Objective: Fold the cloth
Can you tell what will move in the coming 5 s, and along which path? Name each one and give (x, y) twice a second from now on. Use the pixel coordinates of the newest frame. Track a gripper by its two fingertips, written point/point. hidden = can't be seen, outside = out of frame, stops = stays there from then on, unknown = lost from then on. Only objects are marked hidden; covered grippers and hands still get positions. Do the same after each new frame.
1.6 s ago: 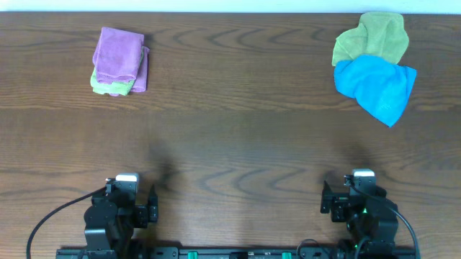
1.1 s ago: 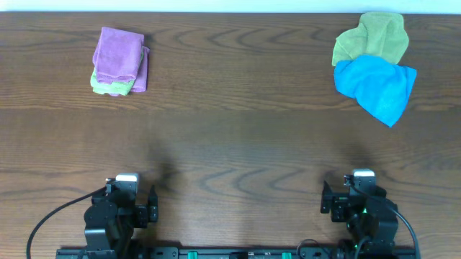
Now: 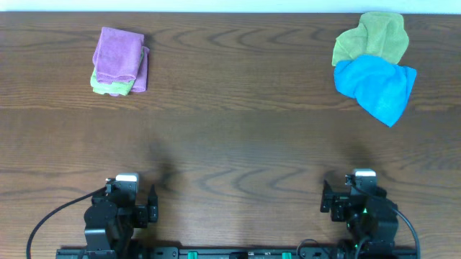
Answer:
blue cloth: (377, 86) (377, 86) (377, 86) (377, 86) (377, 86) (377, 86) (377, 86) (377, 86) (374, 85) (362, 86) (329, 100)
robot's right gripper: (326, 182)/(364, 182) (357, 149)/(399, 160) (392, 84)/(433, 104) (385, 93)/(420, 111) (408, 86)/(435, 111) (390, 98)/(410, 122) (390, 100)/(407, 119) (392, 97)/(407, 113) (392, 105)/(392, 105) (363, 90)/(363, 90) (293, 99)/(293, 99)

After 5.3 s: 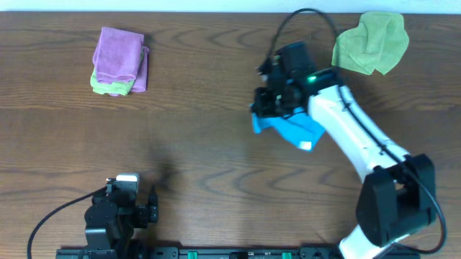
blue cloth: (297, 119) (292, 115) (285, 118) (285, 122) (286, 126) (287, 129) (300, 140) (306, 143) stops
robot's left gripper: (116, 184)/(153, 187) (116, 184)/(153, 187) (116, 184)/(153, 187) (116, 184)/(153, 187) (116, 184)/(153, 187) (116, 184)/(153, 187) (116, 184)/(153, 187) (116, 184)/(153, 187) (139, 171)/(173, 179) (175, 138)/(198, 136) (208, 149)/(227, 138)
robot's right gripper: (252, 110)/(252, 110) (221, 129)/(244, 124) (279, 125)/(303, 120) (290, 146)/(309, 143) (292, 144)/(296, 144) (315, 165)/(315, 165) (328, 171)/(349, 175) (329, 150)/(350, 155) (317, 182)/(336, 186) (318, 171)/(338, 179) (317, 170)/(337, 179)

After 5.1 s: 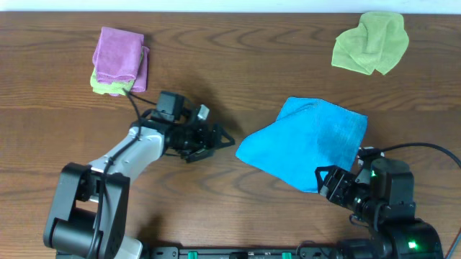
blue cloth: (306, 143) (306, 143) (307, 143) (307, 143) (291, 142) (259, 145) (259, 145) (259, 145) (252, 112) (246, 71) (253, 99)
robot's left gripper: (213, 152)/(234, 142) (224, 142)/(245, 134) (240, 149)/(262, 139) (255, 156)/(256, 156) (217, 141)/(217, 141) (195, 160)/(195, 160) (208, 169)/(209, 169) (208, 169)/(209, 169) (205, 89)/(205, 89) (201, 42)/(202, 41) (209, 105)/(209, 105)
robot's right gripper: (317, 170)/(337, 179) (317, 171)/(338, 180) (317, 171)/(338, 180) (316, 171)/(336, 180) (312, 180)/(330, 190) (300, 183)/(315, 199) (278, 173)/(292, 189) (275, 182)/(275, 182) (282, 106)/(282, 106) (291, 45)/(291, 45) (299, 99)/(299, 99)

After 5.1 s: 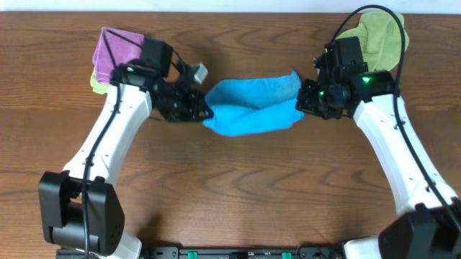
blue cloth: (254, 105) (264, 137) (268, 155) (268, 157) (269, 159) (269, 159) (269, 159) (270, 146) (269, 133) (266, 125) (266, 126)
robot's left gripper: (212, 115)/(212, 115) (221, 150)/(222, 150) (223, 180)/(223, 180) (222, 179)/(222, 179) (221, 180)/(222, 180) (221, 180)/(222, 180) (221, 180)/(221, 180) (223, 155)/(223, 155) (225, 120)/(225, 120) (222, 101)/(223, 101) (213, 104)/(227, 101)
robot's right gripper: (301, 104)/(301, 104) (315, 156)/(315, 156) (320, 185)/(320, 185) (315, 179)/(332, 186) (312, 196)/(332, 207) (299, 206)/(315, 218) (306, 214)/(306, 214) (307, 181)/(307, 181) (314, 151)/(314, 151) (318, 127)/(318, 127) (315, 125)/(327, 130)

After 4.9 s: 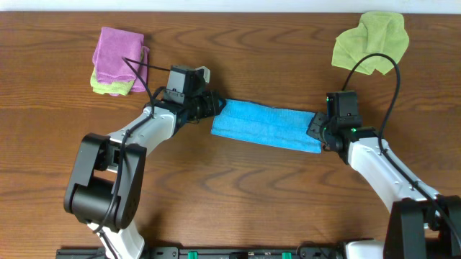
blue cloth: (266, 126) (266, 126) (266, 126) (266, 127) (265, 125) (265, 123) (257, 120) (246, 117) (240, 118) stops
robot's left gripper: (217, 103)/(226, 102) (208, 94)/(208, 93) (228, 102)/(229, 102) (227, 114)/(228, 114) (227, 116)/(227, 115) (227, 116)/(227, 115) (227, 116)/(227, 115) (224, 113)/(224, 113) (209, 99)/(209, 99) (200, 96)/(201, 96) (194, 94)/(195, 94)
robot's right gripper: (316, 124)/(326, 129) (319, 117)/(340, 127) (309, 124)/(331, 136) (307, 122)/(326, 133) (304, 125)/(322, 135) (309, 116)/(309, 116) (282, 92)/(282, 92) (247, 99)/(247, 99) (234, 107)/(234, 107) (213, 102)/(237, 106) (204, 99)/(232, 102)

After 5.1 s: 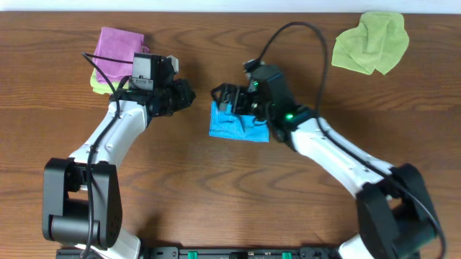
blue cloth: (239, 121) (239, 121) (239, 121) (239, 121) (239, 121) (239, 121) (240, 121) (248, 118) (259, 114) stops
robot's left gripper: (194, 94)/(194, 94) (194, 94)/(194, 94) (189, 93)/(189, 93) (180, 92)/(190, 87) (177, 98)/(197, 86) (191, 116)/(211, 104) (208, 134)/(226, 122) (223, 133)/(239, 122) (233, 141)/(247, 128) (234, 150)/(248, 135) (248, 142)/(273, 131)
robot's right gripper: (213, 92)/(241, 96) (234, 108)/(244, 111) (213, 123)/(220, 124) (195, 118)/(203, 118) (234, 91)/(266, 96) (295, 154)/(335, 153) (310, 181)/(345, 187) stops

